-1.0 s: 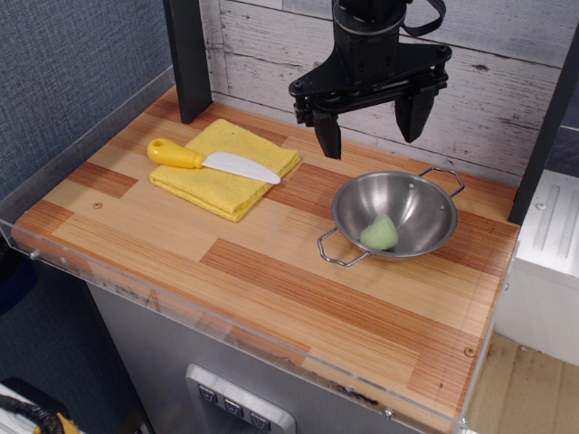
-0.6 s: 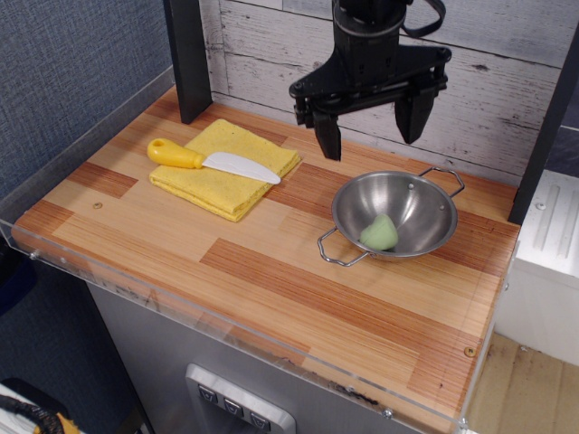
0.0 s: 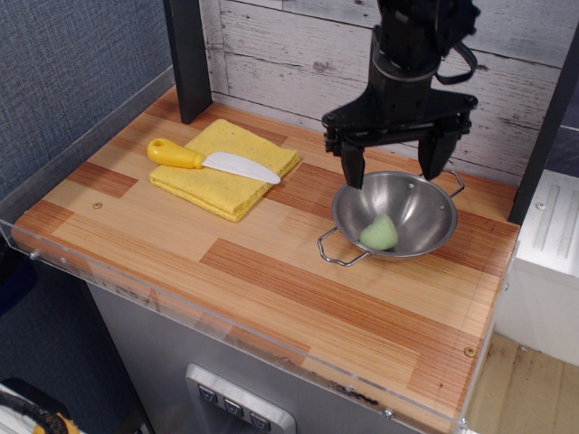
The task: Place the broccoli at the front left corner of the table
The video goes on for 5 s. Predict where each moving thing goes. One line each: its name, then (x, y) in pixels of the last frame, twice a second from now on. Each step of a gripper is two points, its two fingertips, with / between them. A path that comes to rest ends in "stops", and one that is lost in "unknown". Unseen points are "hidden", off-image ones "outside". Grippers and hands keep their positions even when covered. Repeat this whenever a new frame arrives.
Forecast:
light green toy broccoli: (379, 233) (380, 234) (386, 235) (399, 233) (402, 222) (374, 158) (249, 135) (162, 164) (76, 193) (79, 199) (87, 216)
steel bowl with two handles: (394, 214) (395, 215) (398, 217) (407, 216) stops
black robot gripper: (356, 187)/(430, 179) (360, 208)/(429, 202) (381, 234)/(439, 232) (396, 233)/(422, 231) (401, 221)/(417, 217) (371, 154)/(388, 150) (242, 128)/(261, 122) (156, 159)/(174, 152) (69, 190)/(87, 182) (72, 197)/(90, 189) (80, 213)/(96, 206)

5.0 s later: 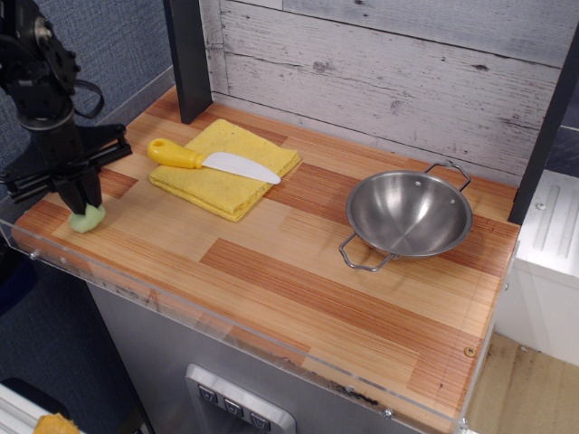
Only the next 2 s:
light green toy broccoli: (87, 216) (80, 217) (66, 226) stops
black robot gripper: (80, 213)/(96, 206) (69, 215)/(99, 199) (53, 220)/(112, 189) (52, 192)/(115, 161) (61, 146)/(127, 112)

